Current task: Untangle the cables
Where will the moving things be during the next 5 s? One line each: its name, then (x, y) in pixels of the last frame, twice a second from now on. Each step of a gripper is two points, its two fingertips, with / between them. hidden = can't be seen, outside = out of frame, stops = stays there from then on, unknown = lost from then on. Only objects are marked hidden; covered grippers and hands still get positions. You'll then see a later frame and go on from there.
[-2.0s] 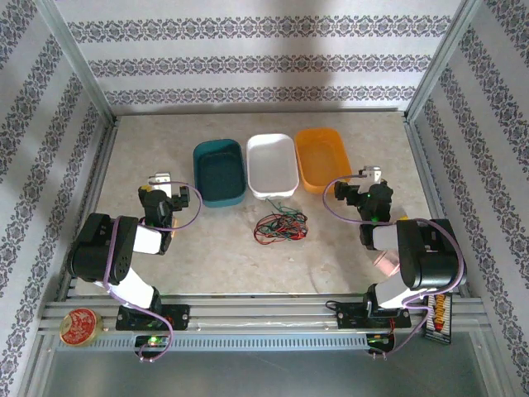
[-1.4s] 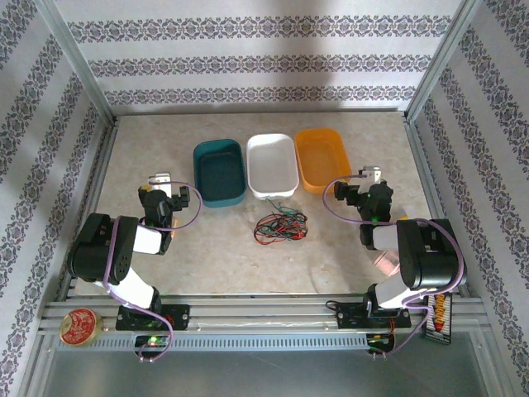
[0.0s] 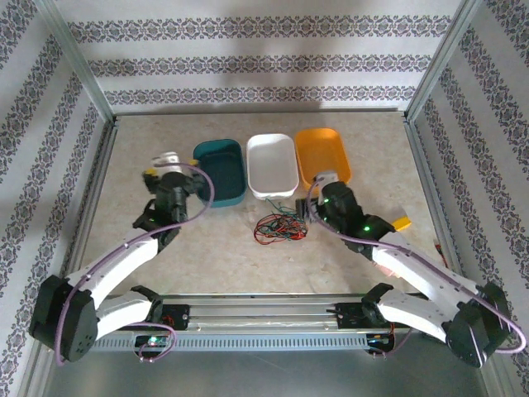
red cable: (273, 231) (273, 231) (273, 231) (281, 235) (283, 236) (285, 236) (291, 234) (301, 229) (291, 234) (285, 233) (284, 231)
red cable: (286, 227) (286, 227) (287, 227) (297, 229) (300, 230) (304, 230) (308, 220) (314, 203) (300, 211) (298, 218) (310, 213)
red cable: (291, 228) (291, 228) (292, 228) (302, 230) (305, 231) (308, 232) (311, 226) (314, 216) (303, 223) (301, 227) (307, 226)
green cable: (288, 220) (288, 220) (288, 220) (294, 222) (296, 222) (298, 222) (303, 221) (310, 219) (304, 226) (300, 231) (309, 232)
green cable: (284, 217) (284, 217) (284, 217) (291, 220) (293, 220) (296, 220) (301, 219) (309, 217) (303, 224) (298, 228) (303, 226)
black cable: (278, 227) (278, 227) (278, 227) (285, 228) (288, 228) (291, 228) (297, 229) (306, 230) (294, 238) (289, 240) (295, 238)
black cable: (285, 226) (285, 226) (285, 226) (293, 227) (296, 227) (299, 227) (305, 224) (313, 218) (305, 227) (301, 234) (306, 232)
robot's left gripper: (156, 169)/(188, 163) (243, 196)/(272, 201) (250, 201)/(277, 206) (263, 209)/(289, 215) (263, 210)/(289, 217) (267, 212)/(292, 219) (277, 215)/(301, 223) (270, 218)/(291, 225) (253, 218)/(277, 229) (268, 221)/(289, 232) (280, 222)/(287, 225)
robot's right gripper: (301, 199)/(321, 196) (296, 233)/(303, 230) (299, 228)/(299, 228) (303, 215)/(303, 215) (297, 226)/(309, 224) (304, 224)/(304, 224) (309, 210)/(309, 210) (324, 174)/(324, 174) (301, 192)/(301, 192) (305, 208)/(305, 208) (319, 208)/(319, 208)

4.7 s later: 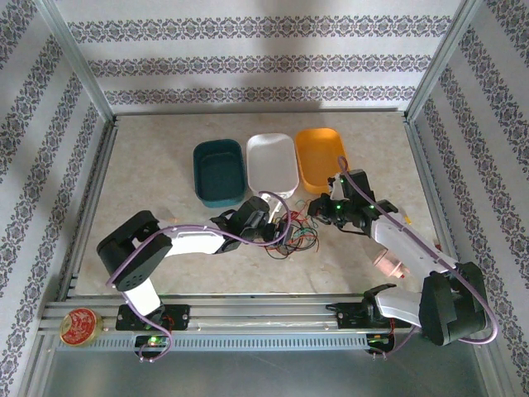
red cable: (284, 232) (283, 230) (282, 229) (261, 208) (235, 176) (226, 163) (221, 170) (220, 173) stops
red cable: (299, 218) (316, 209) (334, 199) (336, 200) (331, 205) (330, 205) (330, 205) (329, 206) (328, 203) (327, 197) (325, 191)
red cable: (302, 227) (311, 225) (320, 222) (325, 217) (327, 213) (327, 213) (327, 213) (327, 215) (327, 218) (326, 222) (325, 227)
green cable: (300, 232) (315, 232) (330, 232) (337, 232) (337, 232) (337, 231) (336, 231) (336, 231) (337, 232) (339, 235) (341, 237)
green cable: (298, 229) (307, 225) (315, 220) (321, 220) (323, 221) (323, 221) (323, 221) (323, 221) (324, 223) (325, 228) (326, 233)
black cable: (289, 241) (299, 237) (309, 233) (312, 229) (312, 227) (312, 227) (312, 227) (312, 227) (314, 229) (319, 233) (324, 237)
black cable: (302, 236) (309, 230) (316, 225) (321, 222) (323, 221) (323, 221) (323, 221) (323, 221) (324, 222) (325, 225) (326, 227)
robot's left gripper: (275, 221)/(290, 229) (280, 220)/(288, 224) (265, 233)/(265, 233) (248, 222)/(248, 222) (222, 185)/(222, 185) (199, 166)/(200, 166) (205, 165)/(205, 165) (211, 166)/(231, 162) (285, 199)/(304, 209) (306, 204)/(321, 212) (311, 215)/(314, 217)
robot's right gripper: (307, 211)/(307, 211) (339, 200)/(339, 200) (372, 172)/(372, 172) (363, 178)/(363, 178) (350, 214)/(350, 214) (333, 214)/(333, 214) (332, 213)/(332, 213) (332, 214)/(332, 214) (321, 207)/(321, 207) (325, 190)/(325, 190) (329, 174)/(329, 174)

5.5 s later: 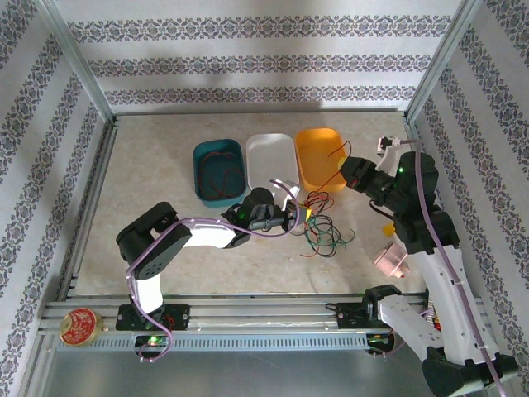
red cable: (327, 179) (321, 175) (327, 139) (322, 156) (307, 182) (289, 204) (293, 210) (303, 202) (303, 205) (309, 208) (315, 211)
red cable: (315, 221) (304, 218) (298, 189) (299, 209) (307, 212) (303, 211) (305, 211) (308, 211) (308, 213) stops
green cable: (329, 237) (317, 236) (301, 220) (293, 245) (304, 249) (308, 246) (310, 247) (309, 247) (305, 249) (304, 253) (302, 254)
green cable: (319, 231) (307, 229) (292, 210) (289, 226) (302, 225) (304, 228) (305, 229) (306, 228) (303, 231) stops
black cable: (317, 235) (304, 231) (286, 213) (281, 220) (300, 227) (303, 229) stops
black cable: (321, 227) (309, 224) (293, 199) (291, 214) (306, 219) (308, 218) (308, 220) (310, 222) (311, 223) stops
robot's left gripper: (306, 210)/(307, 211) (287, 220)/(292, 223) (267, 233)/(280, 241) (260, 222)/(278, 237) (266, 216)/(283, 232) (252, 213)/(272, 227) (243, 212)/(266, 225) (252, 212)/(275, 222) (263, 209)/(285, 217) (288, 211)/(301, 217) (292, 213)/(292, 213)
robot's right gripper: (341, 160)/(341, 160) (334, 159)/(334, 159) (348, 114)/(348, 114) (332, 132)/(332, 132) (307, 169)/(307, 169) (279, 219)/(279, 219) (273, 229)/(285, 230) (300, 209)/(313, 212) (302, 218)/(302, 218) (305, 226)/(305, 226) (313, 209)/(314, 209)

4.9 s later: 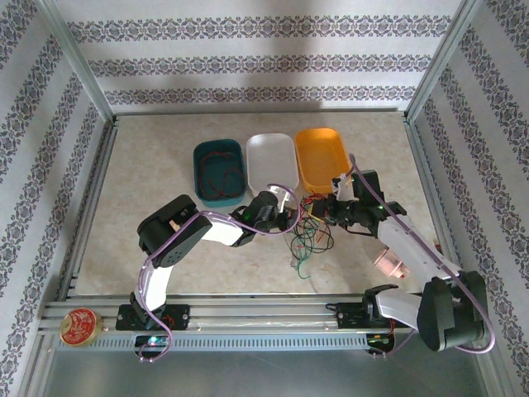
red cable: (315, 210) (317, 213) (303, 222) (295, 226) (299, 226) (304, 225) (322, 210) (336, 209) (346, 219) (326, 212) (327, 209)
red cable: (312, 215) (298, 218) (259, 216) (268, 218) (268, 219) (273, 221) (298, 226) (310, 225) (316, 232) (312, 210) (308, 213)
green cable: (303, 256) (302, 248) (287, 236) (279, 244) (280, 245) (281, 245) (284, 243) (287, 234) (295, 230) (291, 222) (289, 223)
green cable: (304, 234) (302, 227) (272, 225) (268, 231) (269, 231) (271, 229) (281, 219) (285, 213) (299, 216) (292, 211) (290, 212)
black cable: (309, 232) (284, 224) (256, 232) (254, 235) (256, 235) (256, 233) (253, 224) (246, 220) (239, 228) (265, 233) (268, 236)
black cable: (314, 228) (294, 223) (271, 225) (266, 228) (268, 228) (269, 228) (276, 224) (279, 219) (282, 231) (287, 226) (285, 224)
robot's left gripper: (297, 213)/(297, 213) (260, 217)/(260, 217) (221, 211)/(221, 211) (227, 222)/(227, 222) (231, 221)/(231, 221) (227, 220)/(227, 220) (222, 219)/(222, 219) (205, 220)/(205, 220) (192, 228)/(192, 228) (230, 226)/(253, 232) (270, 209)/(292, 221)
robot's right gripper: (309, 212)/(309, 212) (335, 206)/(335, 206) (353, 221)/(353, 221) (326, 216)/(339, 221) (287, 224)/(299, 223) (295, 212)/(295, 212) (348, 201)/(348, 201) (367, 202)/(367, 202) (378, 214)/(378, 214) (330, 213)/(330, 213) (319, 216)/(319, 216)

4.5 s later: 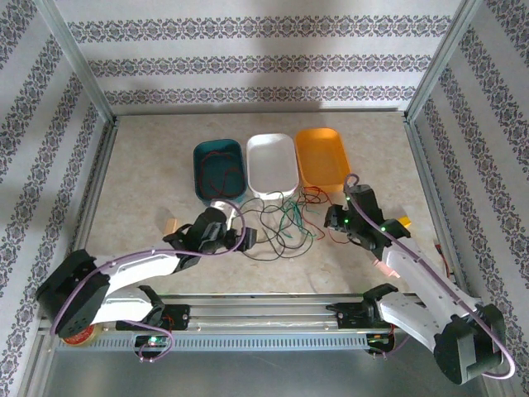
red cable: (326, 212) (327, 209) (329, 206) (355, 202) (349, 197) (328, 197) (334, 195) (334, 198) (322, 181) (309, 164) (231, 151)
red cable: (312, 210) (308, 213) (304, 215) (324, 216) (347, 217) (330, 213) (332, 215) (312, 219) (289, 218) (267, 218) (264, 216)
green cable: (291, 222) (289, 223) (286, 225) (298, 243) (326, 271) stops
green cable: (292, 211) (290, 212) (288, 213) (299, 228) (317, 235) (310, 236) (312, 235) (302, 236) (282, 237) (263, 238) (260, 237)
black cable: (265, 233) (268, 236) (270, 239) (255, 246) (255, 246) (251, 246) (251, 247) (250, 249) (241, 252) (231, 255) (225, 249)
black cable: (287, 226) (285, 224) (283, 221) (287, 230) (303, 234) (298, 237) (300, 237) (292, 237) (277, 235) (263, 234) (260, 232)
robot's left gripper: (231, 225)/(254, 232) (271, 209)/(293, 221) (284, 210)/(285, 210) (242, 227)/(243, 227) (230, 221)/(236, 221) (286, 200)/(308, 215) (313, 214)/(314, 214) (288, 215)/(289, 215) (245, 222)/(245, 222) (237, 213)/(258, 218) (152, 205)/(176, 190)
robot's right gripper: (330, 214)/(330, 214) (319, 216)/(319, 216) (335, 206)/(335, 206) (389, 190)/(389, 190) (363, 183)/(363, 183) (331, 187)/(331, 187) (339, 184)/(339, 184) (363, 187)/(363, 187) (382, 180)/(382, 180) (329, 147)/(329, 147) (248, 127)/(248, 127)

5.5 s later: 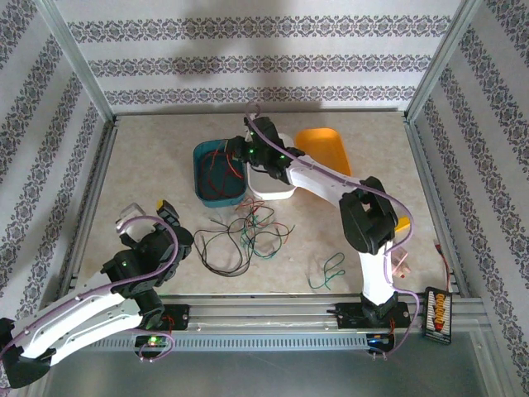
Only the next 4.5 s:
red cable: (264, 216) (264, 216) (264, 216) (264, 216) (264, 216) (264, 216) (263, 214) (262, 207) (266, 194) (277, 172)
green cable: (260, 237) (260, 237) (260, 237) (260, 237) (260, 237) (260, 237) (260, 237) (260, 236) (262, 233) (268, 225)
robot's left gripper: (134, 219)/(159, 203) (143, 212)/(170, 199) (153, 208)/(181, 197) (159, 209)/(186, 198) (162, 210)/(190, 200) (163, 210)/(190, 199) (163, 210)/(190, 199) (170, 207)/(198, 199) (219, 201)/(246, 206) (218, 204)/(245, 207)
robot's right gripper: (228, 147)/(228, 147) (223, 157)/(223, 157) (223, 168)/(227, 168) (222, 159)/(234, 159) (242, 192)/(255, 190) (239, 207)/(252, 206) (234, 202)/(246, 202) (245, 204)/(245, 204) (264, 180)/(264, 180) (283, 157)/(283, 157)

